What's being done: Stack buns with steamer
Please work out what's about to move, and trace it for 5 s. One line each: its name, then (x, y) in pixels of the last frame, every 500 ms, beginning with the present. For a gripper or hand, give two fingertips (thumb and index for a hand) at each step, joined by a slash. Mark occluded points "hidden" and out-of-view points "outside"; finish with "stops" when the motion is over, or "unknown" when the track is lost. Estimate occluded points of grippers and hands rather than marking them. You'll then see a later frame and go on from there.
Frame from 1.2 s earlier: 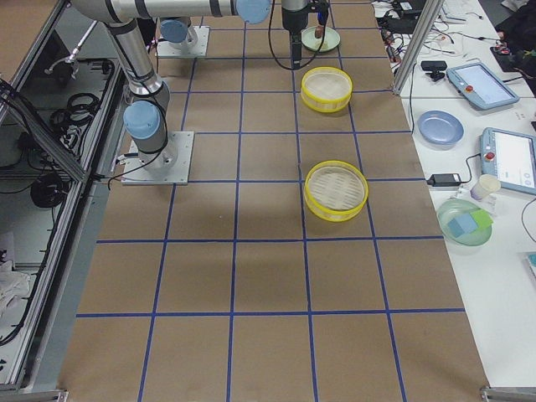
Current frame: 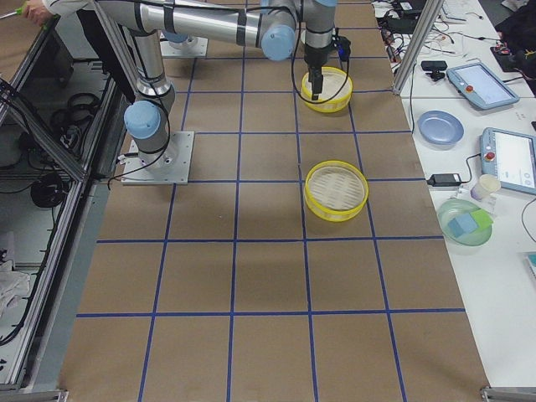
yellow steamer tray: (336, 190) (336, 190) (336, 190) (336, 190) (334, 190) (333, 190) (332, 185) (333, 159) (335, 122) (330, 96) (325, 73)
white bun: hidden hidden hidden (322, 42) (326, 49) (330, 57) (333, 67) (330, 82) hidden hidden hidden
left gripper: (315, 99)/(316, 93) (323, 139)/(324, 132) (332, 179)/(331, 172) (340, 219)/(339, 211) (341, 218)/(340, 212) (342, 216)/(342, 211) (342, 209)/(342, 206) (337, 183)/(338, 180) (334, 141)/(335, 137) (323, 111)/(325, 108) (313, 84)/(316, 82)
right gripper: outside outside outside (322, 44)/(322, 38) (327, 50)/(325, 45) (331, 57)/(329, 52) (332, 63)/(333, 59) (326, 60)/(336, 62) (333, 34)/(341, 37) outside outside
human hand: (23, 10)/(23, 16) outside outside outside outside outside (4, 5)/(3, 11) outside (8, 8)/(6, 15) (8, 12)/(5, 19) (8, 15)/(5, 23)

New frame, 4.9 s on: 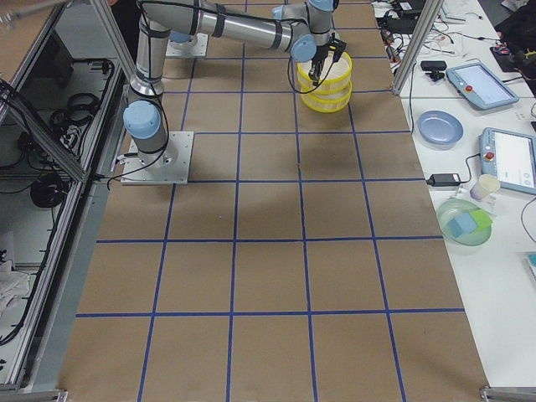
left gripper: (313, 84)/(316, 81) (314, 87)/(316, 84) (314, 90)/(317, 87) (317, 90)/(320, 88) (318, 92)/(320, 89) (320, 95)/(322, 91) (321, 95)/(324, 90) (316, 82)/(319, 78) (312, 69)/(314, 65) (307, 61)/(309, 57) (302, 58)/(303, 54)
right gripper: outside outside (327, 35)/(333, 35) (325, 33)/(332, 33) (325, 37)/(332, 37) (322, 46)/(329, 46) (317, 60)/(323, 60) outside outside outside outside

